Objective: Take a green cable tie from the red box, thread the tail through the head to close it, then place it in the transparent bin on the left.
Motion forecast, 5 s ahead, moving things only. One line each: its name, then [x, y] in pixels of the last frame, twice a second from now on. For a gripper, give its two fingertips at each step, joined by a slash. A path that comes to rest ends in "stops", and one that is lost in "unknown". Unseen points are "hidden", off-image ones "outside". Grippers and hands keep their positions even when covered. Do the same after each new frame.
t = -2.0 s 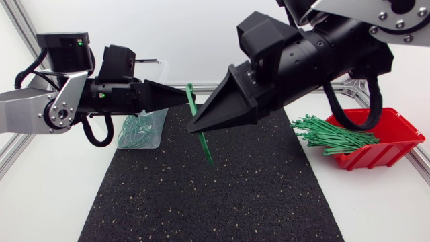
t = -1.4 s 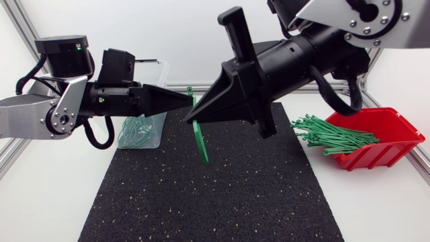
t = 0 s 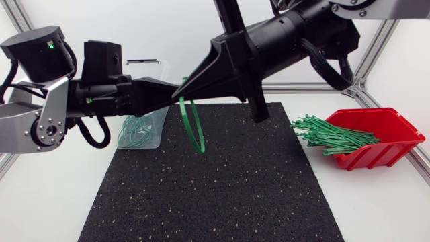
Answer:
green cable tie: [192, 118] [191, 120] [189, 124] [192, 134] [200, 149] [201, 154] [202, 159] [203, 159] [204, 158] [204, 160] [204, 162]
robot's left gripper: [193, 95]/[193, 95] [188, 102]/[188, 102] [186, 107]/[186, 107] [184, 117]/[184, 117] [194, 138]/[194, 138] [196, 142]/[196, 142] [200, 145]/[200, 145] [203, 137]/[203, 137] [202, 138]/[202, 138] [201, 142]/[201, 142] [203, 143]/[203, 143]
robot's right gripper: [168, 99]/[168, 99] [173, 97]/[173, 97] [179, 107]/[179, 107] [185, 120]/[185, 120] [192, 133]/[192, 133] [191, 132]/[191, 132] [190, 144]/[190, 144] [187, 150]/[187, 150] stops

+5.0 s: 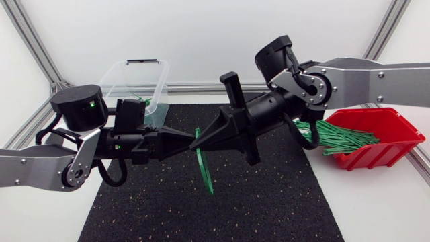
robot's right gripper: [188, 149]/[188, 149] [189, 147]/[189, 147] [189, 145]/[189, 145] [191, 142]/[191, 142] [191, 143]/[191, 143] [189, 139]/[190, 142] [189, 136]/[193, 145] [200, 128]/[204, 137] [200, 128]/[204, 137] [198, 127]/[201, 137] [197, 132]/[198, 135]

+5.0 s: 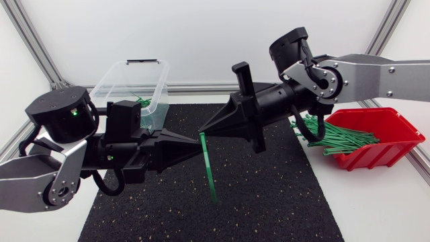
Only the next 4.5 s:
green cable tie: [208, 168] [208, 157] [202, 154] [180, 129] [163, 112] [147, 96] [131, 81] [136, 116] stops
robot's left gripper: [208, 149]/[208, 149] [206, 146]/[206, 146] [201, 141]/[201, 141] [177, 114]/[177, 114] [144, 76]/[144, 76] [111, 37]/[111, 37] [121, 65]/[126, 67] [95, 47]/[124, 59] [49, 50]/[89, 62] [25, 84]/[71, 92]
robot's right gripper: [197, 132]/[198, 135] [194, 135]/[194, 135] [191, 129]/[194, 135] [205, 111]/[225, 125] [239, 102]/[268, 103] [266, 82]/[301, 76] [272, 86]/[307, 80] [307, 70]/[346, 65] [368, 71]/[414, 70] [379, 107]/[429, 108]

